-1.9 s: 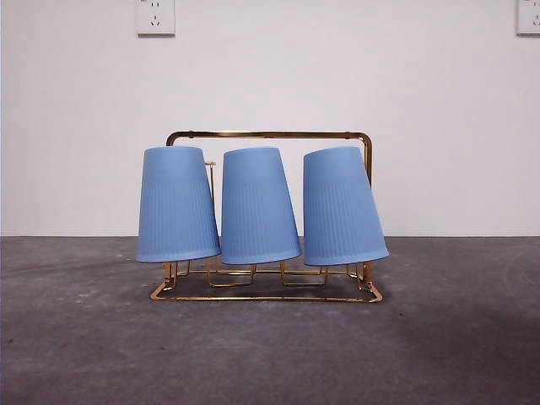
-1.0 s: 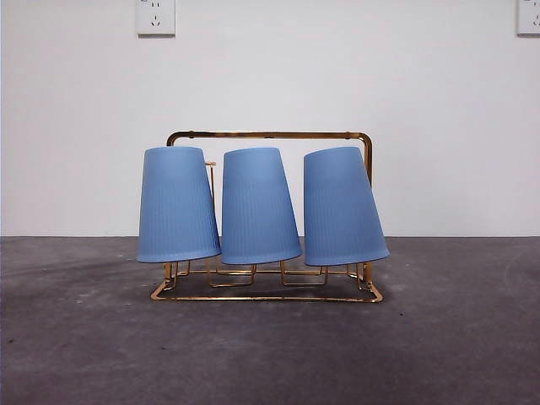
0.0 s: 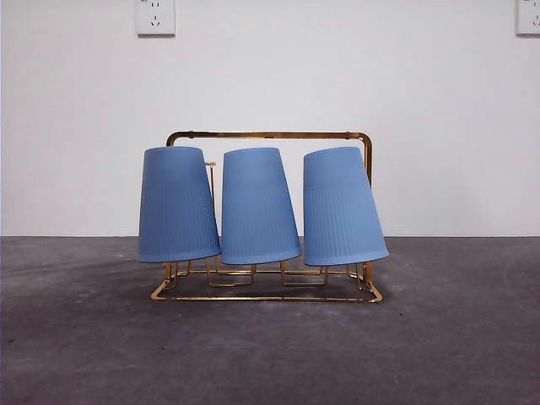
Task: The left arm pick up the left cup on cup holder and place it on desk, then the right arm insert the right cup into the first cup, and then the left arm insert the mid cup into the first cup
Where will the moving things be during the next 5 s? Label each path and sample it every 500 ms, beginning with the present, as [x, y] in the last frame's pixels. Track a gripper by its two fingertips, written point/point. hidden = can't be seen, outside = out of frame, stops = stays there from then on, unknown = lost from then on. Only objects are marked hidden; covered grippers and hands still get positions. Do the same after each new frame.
blue ribbed cup: [342, 208] [342, 208] [342, 208] [342, 208] [342, 207] [342, 207] [345, 141] [365, 43] [344, 31] [294, 127] [268, 243]
right gripper: outside outside outside [334, 32]/[392, 81] [302, 129]/[362, 148] [304, 161]/[360, 167] [312, 107]/[366, 113] outside outside [249, 57]/[338, 84] [218, 182]/[303, 183]

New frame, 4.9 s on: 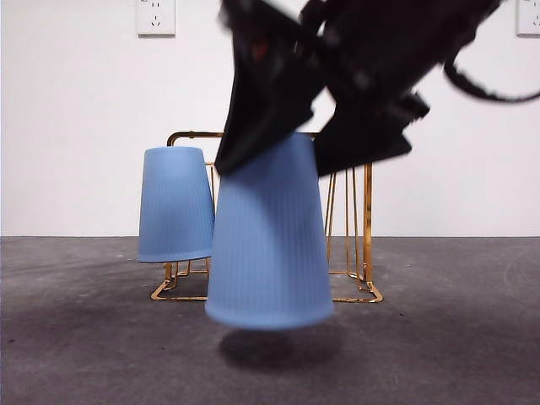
blue ribbed cup: [268, 234] [268, 280] [267, 291] stops
blue ribbed cup: [176, 206] [176, 206] [176, 206] [176, 206] [176, 206] [176, 206] [176, 206] [177, 206] [179, 185] [170, 125] [147, 57]
left gripper: outside outside outside [48, 7]/[114, 0] [90, 84]/[157, 51] [131, 145]/[194, 113] [147, 172]/[207, 153] [150, 174]/[203, 164] [151, 153]/[200, 144] [136, 93]/[187, 80] outside
right gripper: [219, 171]/[304, 175] [214, 217]/[298, 212] [219, 9]/[310, 54] outside outside outside outside outside outside outside outside

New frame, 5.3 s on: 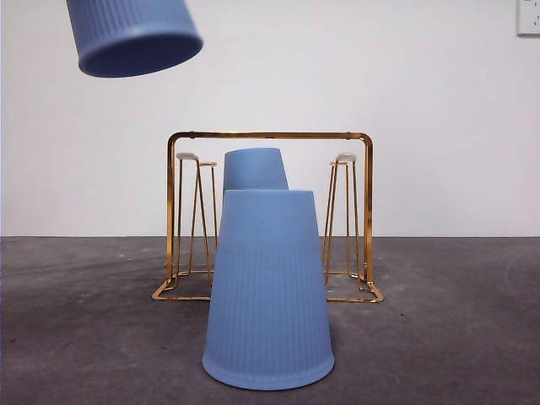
blue ribbed cup: [132, 19] [197, 36] [254, 87] [270, 161] [265, 243] [264, 256] stops
left gripper: outside outside [229, 68]/[306, 39] [235, 106]/[313, 86] [245, 166]/[322, 161] outside outside outside outside outside outside
right gripper: outside outside outside outside outside outside outside outside [202, 110]/[265, 128] [206, 167]/[269, 168] [217, 169]/[270, 166]

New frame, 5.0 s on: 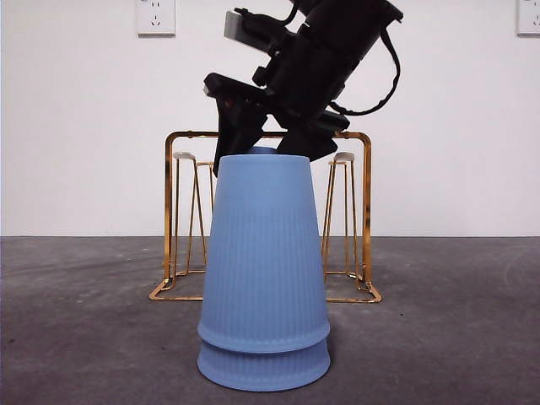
blue ribbed cup: [256, 206] [279, 58] [349, 17] [298, 69] [267, 111] [260, 166] [262, 203] [264, 220] stops
right gripper: [216, 175]/[268, 171] [247, 14]/[307, 35] outside [245, 10]/[329, 41] [221, 52]/[305, 74] [209, 114]/[294, 122] [210, 122]/[295, 136] outside outside outside outside

